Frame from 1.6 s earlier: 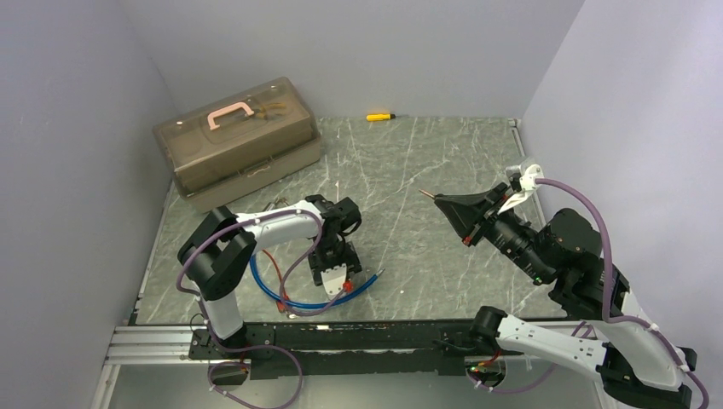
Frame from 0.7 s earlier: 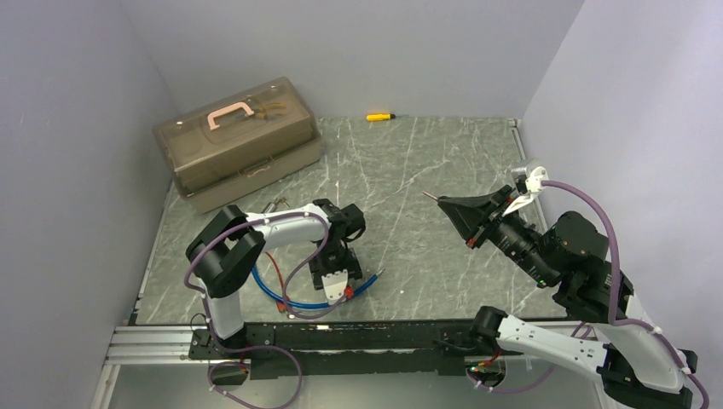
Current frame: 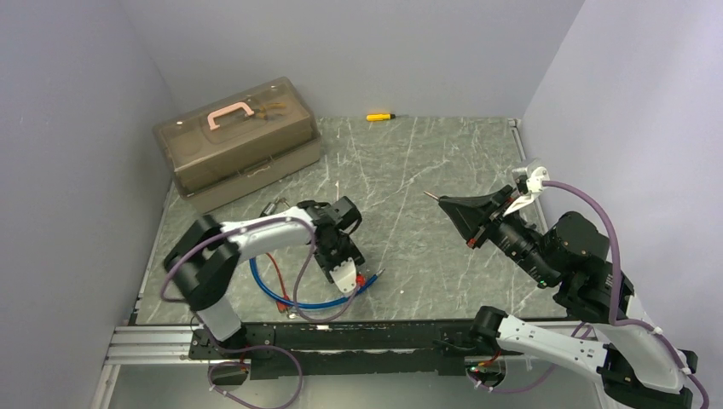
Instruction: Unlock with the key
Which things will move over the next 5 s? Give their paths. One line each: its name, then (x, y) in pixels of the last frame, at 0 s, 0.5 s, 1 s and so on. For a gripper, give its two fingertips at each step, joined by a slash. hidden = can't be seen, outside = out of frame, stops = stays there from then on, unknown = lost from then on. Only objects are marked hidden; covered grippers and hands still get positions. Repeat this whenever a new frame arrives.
black padlock: hidden hidden (308, 232) (287, 223) (285, 244) (291, 262) (300, 274) (308, 276) (311, 278) stops
black-headed key: (436, 199) (415, 199) (387, 203) (366, 216) (345, 222) (338, 250) (337, 276) (336, 286) (332, 291) stops
robot's left gripper: (349, 256)/(334, 266) (328, 230)/(323, 245) (312, 217)/(311, 230) (287, 201)/(292, 220) (287, 227)/(291, 250) (296, 249)/(295, 274) (309, 262)/(305, 286) (318, 266)/(313, 290) (319, 266)/(313, 290) (317, 269)/(311, 293) (317, 272)/(310, 296)
robot's right gripper: (440, 198)/(441, 198) (436, 188)/(438, 187) (391, 201)/(392, 200) (371, 213)/(372, 212) (352, 225)/(352, 223) (334, 259)/(333, 257) (340, 276)/(339, 275) (341, 291)/(340, 290) (336, 295)/(335, 294) (332, 293)/(331, 293) (331, 291)/(330, 290)

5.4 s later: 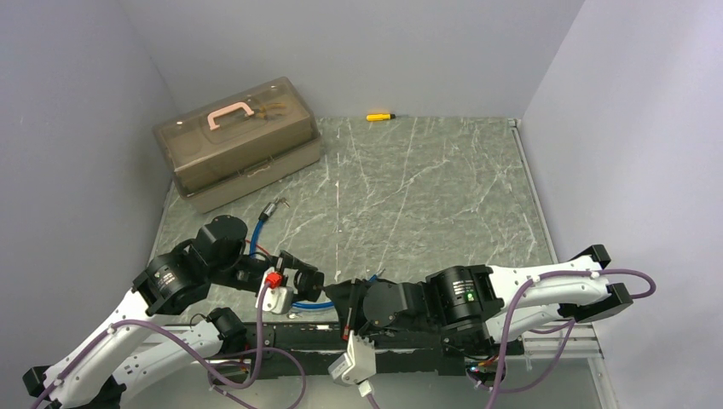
black padlock: (307, 284) (309, 286) (310, 288) (312, 290) (313, 286) (314, 256) (309, 228) (305, 217) (304, 210) stops
black-headed key: (325, 289) hidden hidden hidden hidden hidden (315, 220) (313, 215) (311, 208) (308, 207) (305, 207)
robot's left gripper: (316, 273)/(309, 297) (314, 273)/(308, 297) (315, 282)/(307, 305) (317, 282)/(309, 305) (316, 281)/(309, 303) (318, 254)/(317, 277) (309, 215)/(317, 239) (299, 189)/(312, 211) (307, 197)/(317, 222) (302, 191)/(315, 215) (299, 196)/(311, 221)
robot's right gripper: (330, 290)/(328, 289) (327, 291)/(326, 290) (325, 299)/(324, 299) (326, 302)/(325, 301) (325, 298)/(324, 298) (320, 298)/(312, 290) (324, 287)/(315, 244) (323, 243)/(351, 198) (310, 219)/(337, 180) (302, 227)/(323, 194) (295, 232)/(312, 202)

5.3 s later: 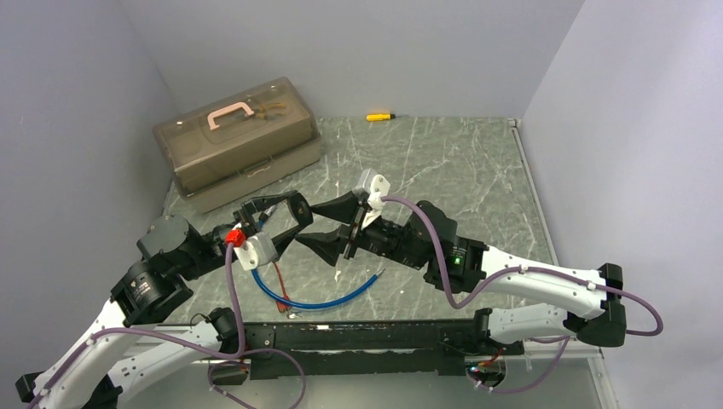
black padlock: (297, 210) (301, 210) (305, 210) (307, 208) (306, 206) (305, 208) (330, 216) (316, 238) (305, 250) (306, 250) (310, 241)
black-headed key: (303, 207) hidden hidden hidden hidden hidden (332, 209) hidden hidden hidden hidden
robot's left gripper: (301, 197)/(311, 222) (292, 187)/(305, 211) (307, 198)/(317, 222) (306, 195)/(317, 218) (304, 194)/(315, 217) (305, 196)/(315, 220) (305, 207)/(314, 258) (320, 226)/(317, 268) (318, 248)/(312, 275) (315, 254)/(313, 267) (317, 242)/(317, 253)
robot's right gripper: (296, 231)/(310, 206) (294, 215)/(312, 193) (290, 201)/(313, 179) (298, 211)/(328, 186) (299, 210)/(320, 193) (303, 207)/(312, 199) (329, 221)/(337, 209) (316, 246)/(320, 232) (306, 256)/(308, 241) (302, 259)/(303, 244) (319, 250)/(328, 208)

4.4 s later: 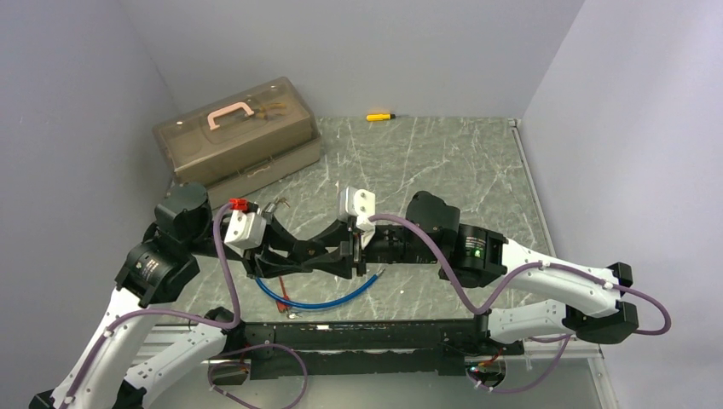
black padlock: (305, 251) (309, 242) (313, 234) (311, 234) (309, 234) (305, 233) (301, 233) (300, 234) (299, 235) (298, 235) (293, 223)
black-headed key: hidden hidden (320, 215) (315, 215) (311, 216) (309, 220) (306, 225) (306, 226) (305, 227) (305, 227) (302, 213)
robot's left gripper: (315, 255)/(313, 268) (317, 245)/(317, 256) (317, 240)/(318, 250) (315, 241)/(315, 251) (313, 239)/(314, 250) (311, 237)/(312, 246) (304, 234)/(306, 245) (304, 235)/(306, 246) (305, 237)/(307, 248) (305, 238)/(307, 248) (294, 221)/(298, 230)
robot's right gripper: (302, 259)/(304, 244) (312, 256)/(321, 212) (331, 177)/(332, 176) (300, 192)/(300, 191) (295, 192)/(296, 192) (297, 200)/(297, 200) (303, 202)/(319, 182) (302, 237)/(307, 223) (304, 232)/(308, 222) (303, 226)/(303, 225) (303, 213)/(303, 213)

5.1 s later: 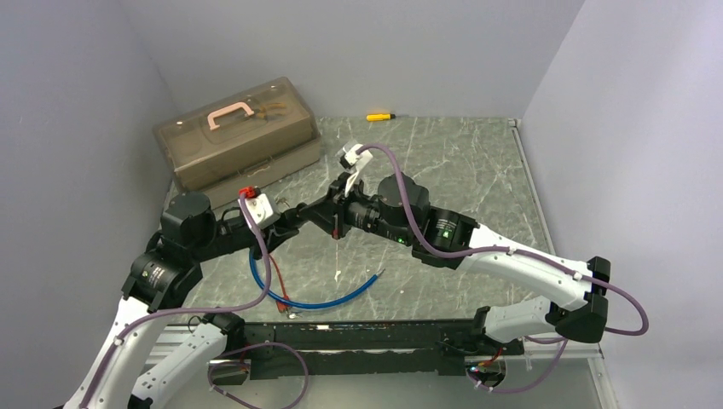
black padlock: (293, 221) (301, 230) (303, 239) (303, 239) (310, 235) (310, 232) (307, 228) (304, 223) (301, 210) (324, 210) (351, 207)
black-headed key: (302, 211) (307, 222) (308, 232) (306, 232) (310, 225) (310, 220) (308, 217) (306, 212) (305, 200) (329, 199) (360, 186)
robot's left gripper: (293, 219)/(297, 228) (301, 228)/(304, 239) (307, 242)/(308, 254) (306, 244)/(306, 256) (304, 231)/(306, 260) (300, 227)/(307, 261) (306, 237)/(307, 251) (300, 230)/(301, 236) (289, 210)/(290, 214) (309, 215)/(310, 219) (326, 235)/(325, 248)
robot's right gripper: (301, 212)/(303, 210) (325, 237)/(336, 205) (312, 259)/(316, 225) (297, 250)/(299, 234) (301, 244)/(304, 230) (315, 232)/(320, 219) (308, 232)/(313, 221) (307, 225)/(313, 215) (304, 212)/(312, 206) (331, 207)/(339, 208) (355, 194)/(362, 197)

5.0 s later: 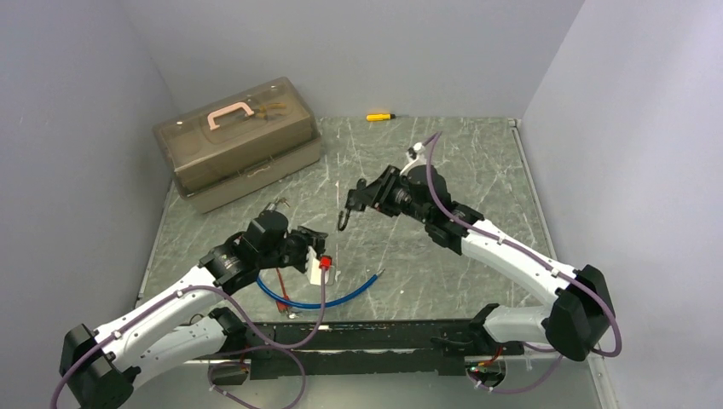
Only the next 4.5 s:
black padlock: (351, 207) (356, 188) (335, 203) (333, 219) (338, 227) stops
black-headed key: (360, 185) (368, 169) (341, 184) (337, 201) (340, 211) stops
robot's left gripper: (326, 236)/(324, 249) (314, 248)/(312, 273) (267, 204)/(284, 236) (255, 214)/(274, 242) (257, 218)/(276, 245) (253, 212)/(274, 238) (218, 193)/(247, 203) (235, 219)/(262, 228) (229, 201)/(257, 209) (239, 198)/(268, 208)
robot's right gripper: (356, 193)/(363, 196) (362, 178)/(368, 182) (336, 195)/(342, 197) (333, 211)/(339, 212) (338, 220)/(350, 220) (351, 211)/(377, 211) (454, 176)/(485, 188) (471, 199)/(502, 212) (467, 194)/(499, 203) (467, 204)/(498, 213)

